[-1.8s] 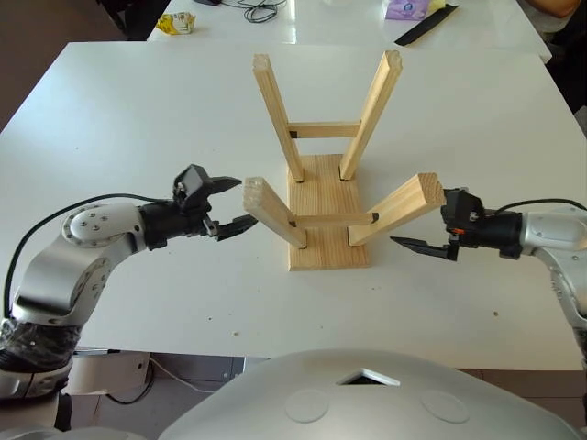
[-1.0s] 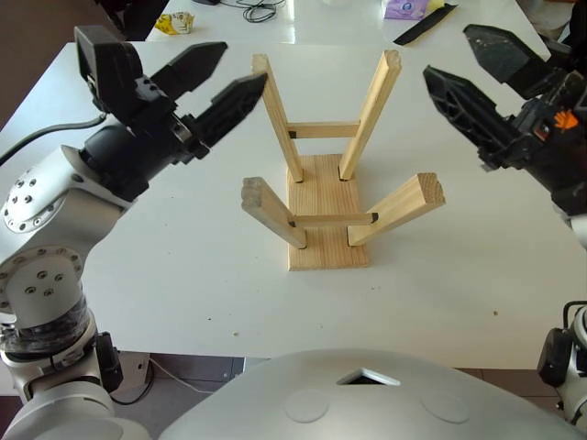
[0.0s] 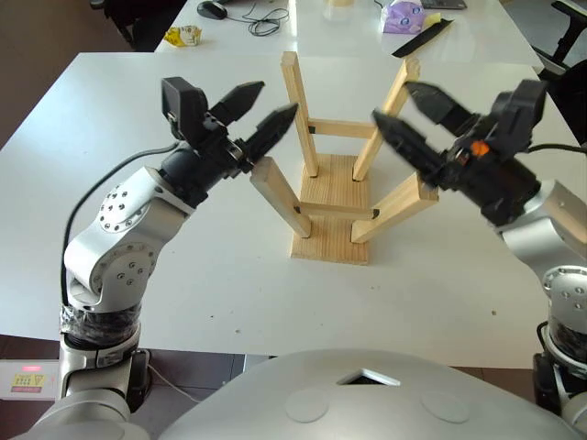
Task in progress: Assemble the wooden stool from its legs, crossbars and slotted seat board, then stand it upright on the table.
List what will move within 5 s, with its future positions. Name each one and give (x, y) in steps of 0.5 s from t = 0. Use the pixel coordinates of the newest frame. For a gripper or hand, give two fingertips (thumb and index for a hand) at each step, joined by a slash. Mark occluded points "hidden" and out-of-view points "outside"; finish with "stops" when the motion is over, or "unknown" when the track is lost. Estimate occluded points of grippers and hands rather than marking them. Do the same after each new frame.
wooden stool: (340, 170) (340, 168) (346, 169) (370, 171) (379, 166) (384, 162) (379, 162) (364, 160) (349, 166) (348, 160) (350, 161)
left gripper: (265, 82)/(298, 104) (208, 129)/(245, 151) (256, 150)/(287, 186) (282, 142)/(307, 178) (289, 138)/(314, 175) (295, 144)/(316, 180) (290, 156)/(308, 188) (275, 154)/(294, 184) (277, 152)/(295, 181) (286, 161)/(302, 194) (295, 168)/(308, 203)
right gripper: (404, 82)/(372, 111) (521, 97)/(473, 108) (430, 150)/(391, 165) (416, 138)/(381, 155) (427, 142)/(398, 163) (432, 155)/(409, 176) (408, 155)/(387, 178) (379, 150)/(360, 174) (355, 143)/(343, 172) (421, 145)/(403, 177) (428, 203)/(417, 238)

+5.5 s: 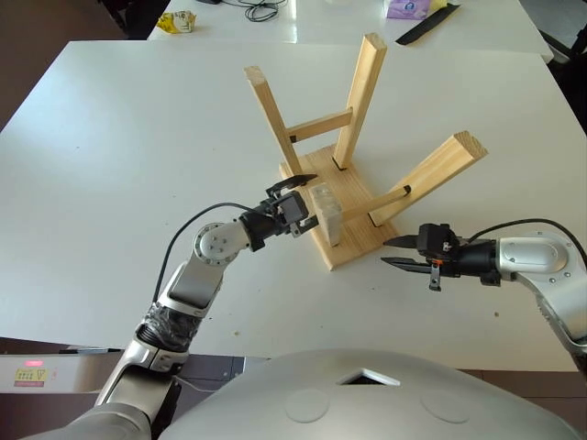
wooden stool: (356, 163) (349, 161) (330, 163) (311, 168) (309, 175) (288, 173) (288, 173) (288, 173) (288, 173) (292, 175) (313, 181)
left gripper: (318, 175)/(330, 210) (320, 177)/(331, 211) (321, 182)/(331, 215) (321, 189)/(332, 220) (318, 192)/(329, 223) (293, 187)/(305, 220) (251, 269)/(255, 293) (201, 185)/(213, 203) (203, 180)/(219, 197) (202, 174)/(219, 190) (235, 194)/(252, 211)
right gripper: (382, 243)/(381, 258) (387, 237)/(387, 243) (386, 215)/(386, 218) (387, 190)/(387, 194) (402, 200)/(402, 202) (396, 216)/(396, 219) (393, 221)/(393, 224) (382, 247)/(382, 249) (383, 248)/(383, 251) (381, 243)/(381, 246) (381, 218)/(381, 221)

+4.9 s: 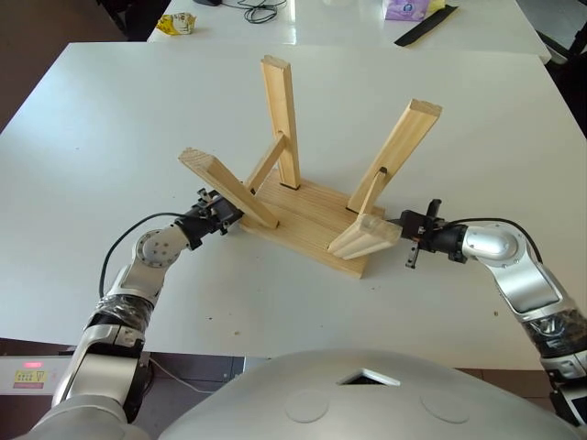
wooden stool: (310, 180) (319, 186) (303, 189) (305, 188) (305, 188) (313, 187) (324, 183) (331, 181) (336, 181) (341, 181) (356, 184)
left gripper: (234, 190)/(250, 206) (239, 206)/(252, 224) (233, 194)/(238, 220) (215, 206)/(226, 223) (207, 214)/(225, 228) (239, 233)/(244, 249) (247, 235)/(251, 251) (253, 236)/(256, 251) (258, 238)/(260, 249) (262, 239)/(264, 248) (271, 247)/(273, 257)
right gripper: (378, 221)/(378, 225) (387, 209)/(387, 212) (375, 211)/(375, 214) (419, 210)/(417, 223) (405, 246)/(403, 254) (386, 262)/(385, 266) (388, 254)/(388, 259) (391, 248)/(391, 254) (394, 245)/(394, 251) (397, 242)/(397, 248) (407, 242)/(408, 248)
human hand: outside outside outside outside outside (526, 15)/(530, 26) (536, 43)/(536, 58) outside outside outside outside

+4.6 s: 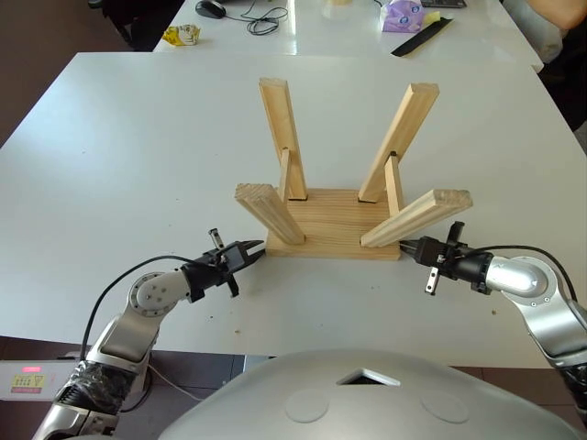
wooden stool: (344, 181) (354, 184) (349, 181) (354, 177) (345, 179) (335, 194) (328, 200) (332, 208) (335, 214) stops
left gripper: (264, 241)/(266, 250) (271, 251)/(273, 260) (268, 261)/(269, 271) (263, 243)/(266, 253) (257, 238)/(260, 248) (249, 249)/(251, 260) (242, 258)/(243, 270) (238, 249)/(238, 260) (236, 246)/(236, 256) (238, 252)/(239, 261) (240, 259)/(243, 266)
right gripper: (400, 241)/(400, 247) (409, 241)/(410, 247) (419, 238)/(420, 245) (428, 236)/(429, 244) (433, 224)/(435, 234) (432, 221)/(434, 232) (427, 219)/(430, 239) (422, 225)/(427, 263) (419, 233)/(423, 282) (420, 246)/(420, 294) (421, 258)/(416, 306)

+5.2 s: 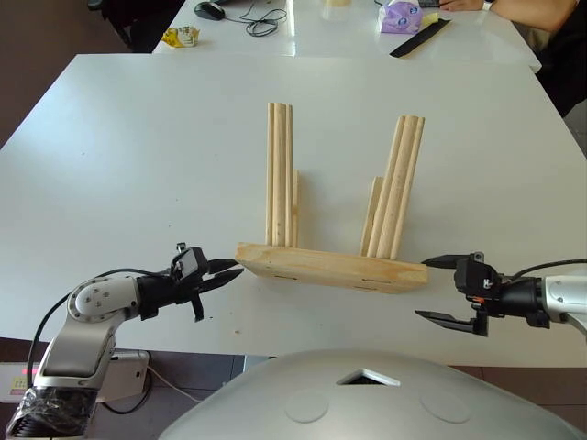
wooden stool: (335, 214) (336, 213) (339, 210) (338, 210) (338, 208) (345, 205) (346, 208) (343, 213) (341, 208) (340, 203) (340, 203)
left gripper: (240, 261)/(244, 269) (247, 258)/(263, 280) (252, 249)/(269, 273) (251, 259)/(264, 280) (255, 259)/(265, 272) (260, 257)/(267, 265) (260, 264)/(268, 271) (259, 275)/(268, 283) (260, 269)/(269, 284) (258, 253)/(268, 273) (260, 246)/(273, 268)
right gripper: (421, 263)/(415, 311) (421, 259)/(418, 308) (408, 262)/(403, 314) (391, 264)/(381, 313) (391, 268)/(382, 297) (396, 271)/(388, 290) (399, 273)/(392, 291) (401, 269)/(396, 291) (401, 248)/(394, 288) (399, 240)/(391, 291) (401, 237)/(397, 289)

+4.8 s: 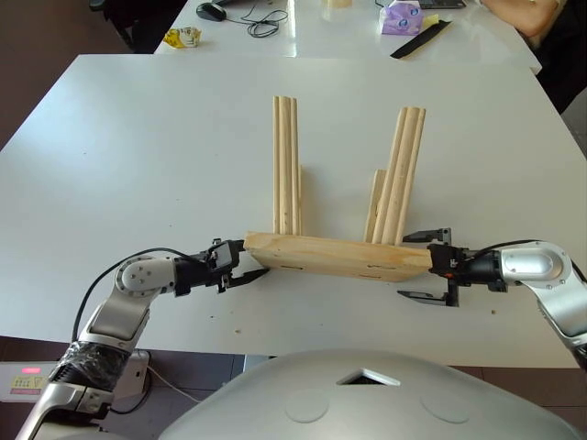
wooden stool: (340, 203) (339, 202) (334, 193) (334, 202) (336, 206) (338, 209) (356, 188) (366, 213) (375, 216) (358, 218) (342, 199)
left gripper: (259, 243)/(271, 269) (263, 251)/(276, 268) (262, 254)/(274, 269) (261, 260)/(270, 278) (260, 262)/(270, 281) (262, 264)/(271, 283) (260, 252)/(271, 269) (256, 273)/(263, 292) (215, 256)/(222, 276) (188, 270)/(197, 293) (212, 254)/(223, 269)
right gripper: (401, 239)/(397, 292) (401, 233)/(397, 285) (398, 244)/(394, 295) (397, 243)/(393, 287) (399, 252)/(394, 291) (400, 265)/(395, 282) (420, 259)/(414, 278) (464, 271)/(456, 293) (516, 289)/(502, 321) (526, 269)/(515, 293) (469, 250)/(458, 268)

